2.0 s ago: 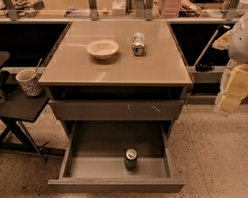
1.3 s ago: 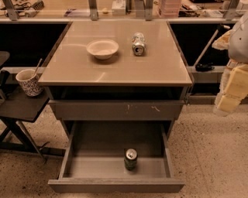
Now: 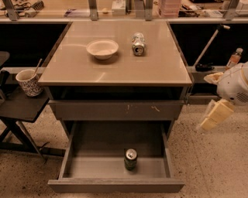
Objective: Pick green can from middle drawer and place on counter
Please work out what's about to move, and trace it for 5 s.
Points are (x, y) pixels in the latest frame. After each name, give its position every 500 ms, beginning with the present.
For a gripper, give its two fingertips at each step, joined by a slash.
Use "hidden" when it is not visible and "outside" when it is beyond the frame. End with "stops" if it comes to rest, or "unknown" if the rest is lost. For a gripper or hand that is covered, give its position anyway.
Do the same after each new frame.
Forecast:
robot gripper: (205, 79)/(198, 129) (208, 73)/(193, 115) (202, 70)/(185, 103) (203, 79)/(188, 116) (203, 91)/(187, 130) (195, 99)/(179, 139) (175, 101)/(155, 135) (170, 104)/(150, 137) (158, 111)/(141, 144) (143, 125)/(127, 155) (135, 137)/(122, 165)

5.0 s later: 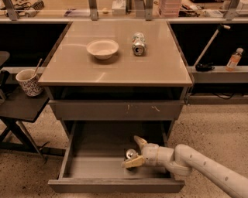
robot gripper: (135, 137)/(122, 165) (136, 136)/(123, 165) (138, 134)/(123, 162) (136, 134)/(121, 163) (130, 141)/(116, 175) (126, 145)/(112, 183) (124, 141)/(110, 177) (123, 141)/(110, 177) (123, 141)/(110, 177) (125, 139)/(112, 176) (130, 135)/(114, 178)

